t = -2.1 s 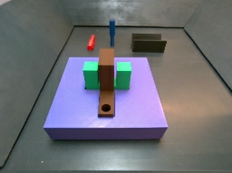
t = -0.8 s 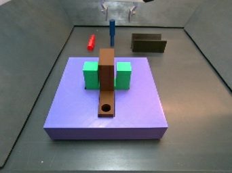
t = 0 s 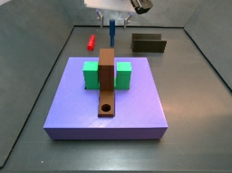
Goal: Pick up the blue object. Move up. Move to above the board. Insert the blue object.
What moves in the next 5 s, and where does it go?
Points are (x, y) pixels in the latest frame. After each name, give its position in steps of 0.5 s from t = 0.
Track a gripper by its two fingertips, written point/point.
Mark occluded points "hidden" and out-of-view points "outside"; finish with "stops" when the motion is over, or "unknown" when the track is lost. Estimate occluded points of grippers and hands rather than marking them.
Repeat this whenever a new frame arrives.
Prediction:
blue peg: (112, 32) (112, 32) (112, 32) (111, 32) (111, 32) (111, 32) (112, 28) (111, 8) hidden hidden hidden
gripper: (124, 29)/(102, 27) (122, 32)/(101, 30) (122, 31)/(101, 29) (116, 29)/(107, 29) (116, 30)/(106, 29) (116, 29)/(106, 29) (117, 28)/(107, 28) outside outside outside outside

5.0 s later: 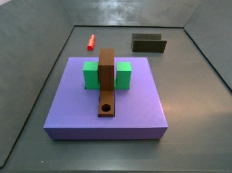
blue peg: hidden (108, 2) (101, 13) (101, 36) (110, 62) (109, 77) (106, 85) (104, 90) (104, 93) (106, 96) (108, 98)
gripper: outside outside outside (114, 31)/(86, 33) (123, 58)/(99, 61) (118, 75)/(96, 78) (116, 80)/(94, 83) (112, 85)/(90, 88) (117, 91)/(97, 95) (117, 91)/(98, 95) (117, 95)/(97, 100)

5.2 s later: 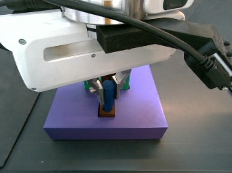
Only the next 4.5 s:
blue peg: (108, 99) (108, 98) (108, 97) (108, 95) (108, 95) (108, 94) (108, 97) (109, 94) (108, 96) (108, 96)
gripper: (117, 95)/(98, 101) (118, 93)/(100, 100) (118, 93)/(99, 99) (116, 90)/(98, 96) (116, 90)/(98, 96) (116, 89)/(97, 95) (117, 92)/(98, 99) (118, 89)/(98, 96) (117, 91)/(99, 98) (117, 92)/(99, 98)

